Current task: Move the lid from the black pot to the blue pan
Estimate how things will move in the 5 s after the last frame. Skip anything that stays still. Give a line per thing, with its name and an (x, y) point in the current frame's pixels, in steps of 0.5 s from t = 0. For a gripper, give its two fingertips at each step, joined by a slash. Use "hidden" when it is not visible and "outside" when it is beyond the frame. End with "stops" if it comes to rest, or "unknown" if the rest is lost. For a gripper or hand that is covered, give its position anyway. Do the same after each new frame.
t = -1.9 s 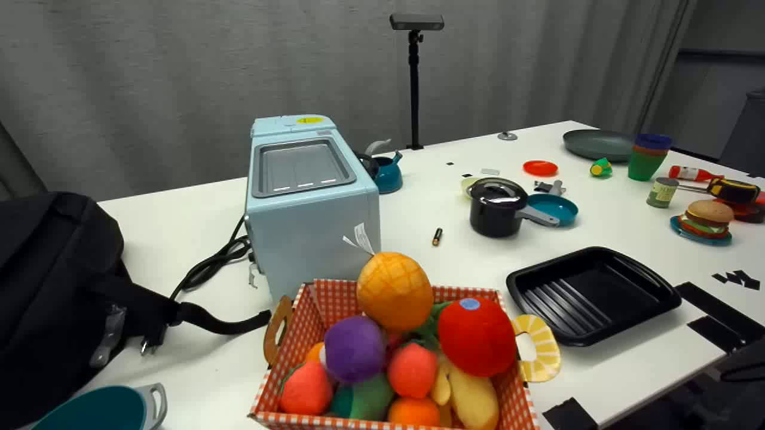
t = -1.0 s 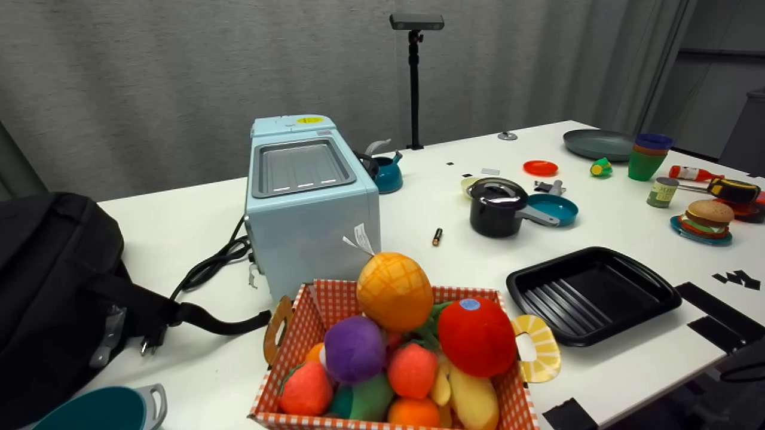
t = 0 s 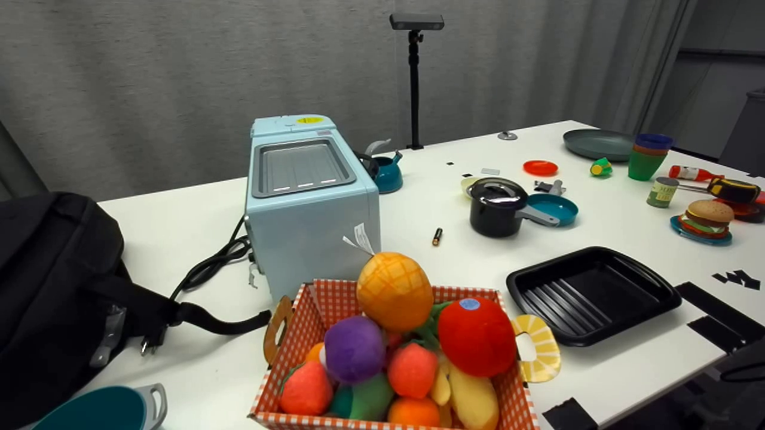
gripper: outside outside/(745, 38) (675, 62)/(637, 75) (664, 63)/(625, 75) (664, 63)/(625, 75) (664, 67)/(625, 79) (641, 93)/(602, 107) (601, 111)/(568, 126) (564, 113)/(544, 132) (554, 115)/(535, 135) (554, 120)/(535, 141)

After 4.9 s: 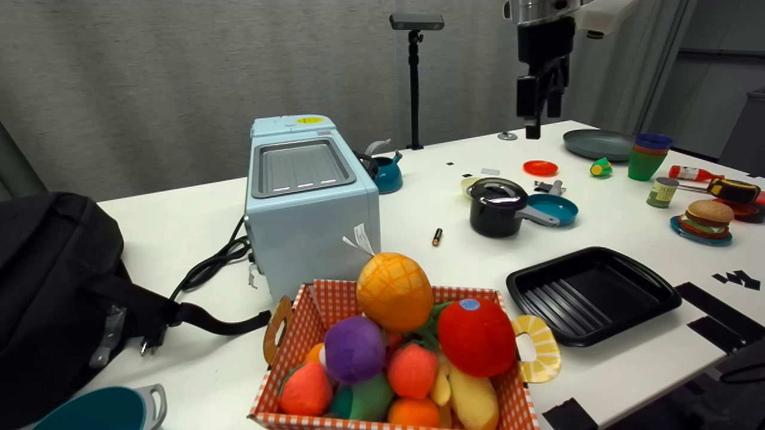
glass lid with knob: (498, 191) (498, 191) (498, 191) (498, 191) (498, 191) (498, 191) (498, 191) (498, 192) (496, 186) (504, 168) (515, 174)
gripper: (554, 116)/(535, 137) (548, 135)/(531, 156) (530, 155)/(514, 177) (519, 164)/(503, 186) (510, 166)/(493, 186) (505, 170)/(488, 190) (503, 178)/(488, 195) (497, 186)/(492, 192) (495, 181)/(491, 184) (505, 160)/(501, 162) (517, 171)/(512, 173)

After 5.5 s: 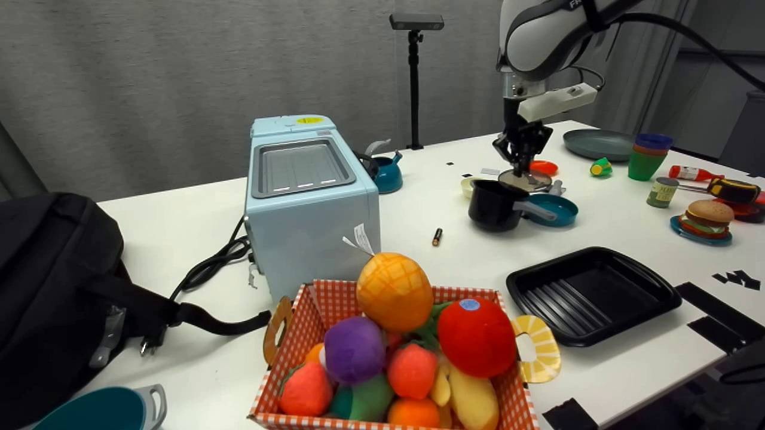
glass lid with knob: (525, 180) (521, 176) (518, 171) (527, 184) (536, 198) (538, 198) (538, 190) (543, 187) (547, 192) (551, 197) (555, 202)
gripper: (526, 173)/(520, 175) (521, 170)/(515, 171) (521, 165)/(515, 166) (533, 172)/(526, 173) (539, 190)/(533, 191) (539, 194)/(532, 196) (538, 184)/(532, 185) (547, 180)/(541, 182) (548, 186)/(541, 187) (554, 191)/(547, 193) (566, 198)/(551, 202)

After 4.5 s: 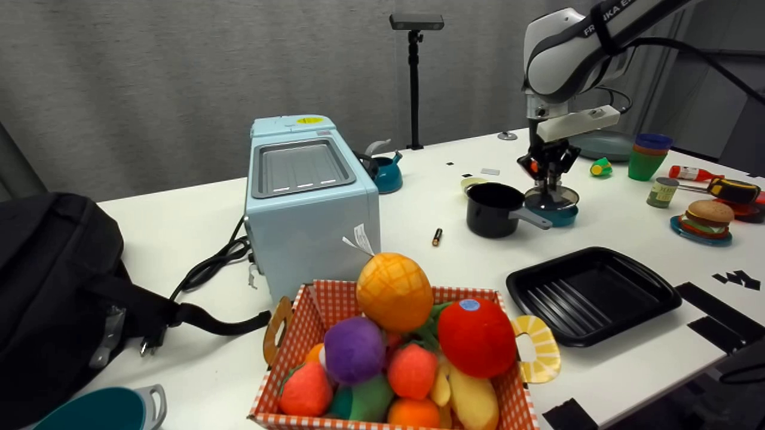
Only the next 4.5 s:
gripper: (553, 191)/(546, 193) (565, 198)/(552, 202) (575, 192)/(541, 201) (560, 172)/(524, 181) (541, 137)/(503, 143) (533, 104)/(496, 108) (543, 84)/(506, 86) (550, 83)/(514, 85) (550, 84)/(514, 86) unknown

